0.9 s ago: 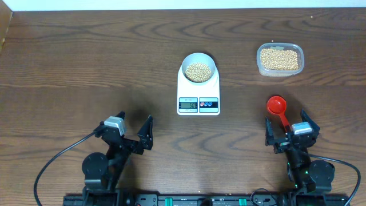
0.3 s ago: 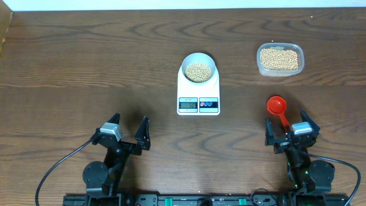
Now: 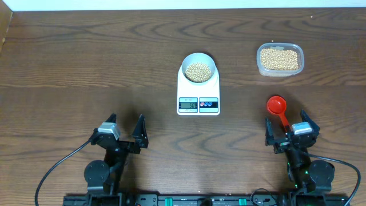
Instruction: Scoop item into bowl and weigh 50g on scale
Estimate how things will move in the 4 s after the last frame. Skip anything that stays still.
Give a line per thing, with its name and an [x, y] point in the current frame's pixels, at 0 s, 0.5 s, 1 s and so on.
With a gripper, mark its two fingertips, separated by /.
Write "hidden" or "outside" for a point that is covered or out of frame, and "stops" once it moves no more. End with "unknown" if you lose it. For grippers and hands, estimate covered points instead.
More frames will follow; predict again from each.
robot's left gripper: [117, 117]/[143, 121] [109, 119]/[136, 119] stops

